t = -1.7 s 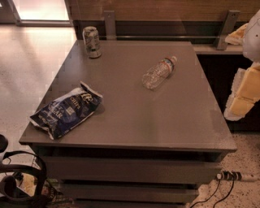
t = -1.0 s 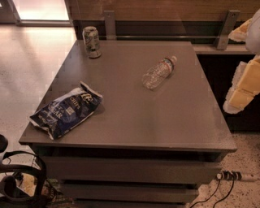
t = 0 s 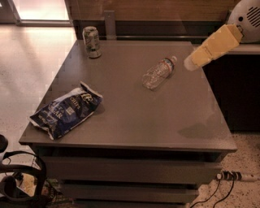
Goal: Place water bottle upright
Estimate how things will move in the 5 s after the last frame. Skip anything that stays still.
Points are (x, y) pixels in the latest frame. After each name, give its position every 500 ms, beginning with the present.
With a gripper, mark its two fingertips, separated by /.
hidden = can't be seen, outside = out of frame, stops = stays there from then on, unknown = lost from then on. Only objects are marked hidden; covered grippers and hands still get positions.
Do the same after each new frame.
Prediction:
robot gripper with yellow fingers: (188, 66)/(231, 39) (180, 59)/(225, 43) (176, 53)/(226, 45) (173, 48)/(231, 56) (170, 45)/(232, 60) (167, 43)/(231, 61) (165, 43)/(225, 63) (162, 43)/(217, 66) (158, 42)/(210, 66) (154, 43)/(204, 67) (151, 46)/(200, 69)

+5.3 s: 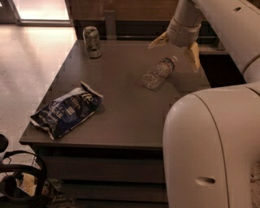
clear plastic water bottle: (159, 74) (159, 74) (159, 74) (159, 74) (158, 73) (158, 72) (157, 72) (158, 70) (162, 64) (168, 59) (173, 58)
robot gripper with yellow fingers: (149, 48)/(197, 71) (145, 51)/(191, 75) (144, 55)/(188, 78) (144, 57)/(188, 79) (147, 60)/(181, 78) (151, 64)/(171, 77) (152, 65)/(167, 76) (153, 63)/(167, 75) (158, 56)/(174, 67) (164, 50)/(180, 62) (169, 48)/(186, 62)

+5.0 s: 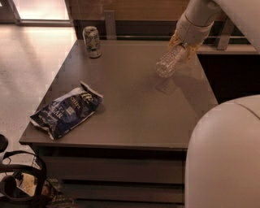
clear plastic water bottle: (173, 58) (179, 62) (189, 52) (198, 38) (198, 32) (196, 29) (195, 28) (196, 30) (200, 33) (194, 36) (188, 39)
robot gripper with yellow fingers: (169, 48)/(186, 62) (174, 50)/(193, 64) (183, 40)/(201, 52) (189, 26)/(208, 36) (187, 23)/(207, 30) (186, 23)/(204, 27) (184, 22)/(201, 26) (187, 25)/(200, 25) (190, 30)/(200, 26) (184, 34)/(195, 29) (179, 37)/(191, 31)

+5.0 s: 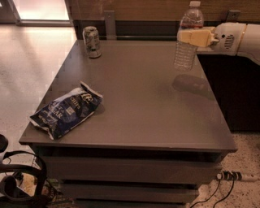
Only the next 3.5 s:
clear plastic water bottle: (188, 39) (184, 44) (182, 49) (179, 50) (175, 52) (175, 54) (174, 57) (174, 57)
robot gripper with yellow fingers: (179, 37)/(191, 31) (175, 43)/(187, 36) (172, 49)/(183, 41) (169, 50)/(181, 41) (166, 52)/(178, 43) (166, 55)/(177, 45) (165, 57)/(176, 48) (165, 58)/(176, 49)

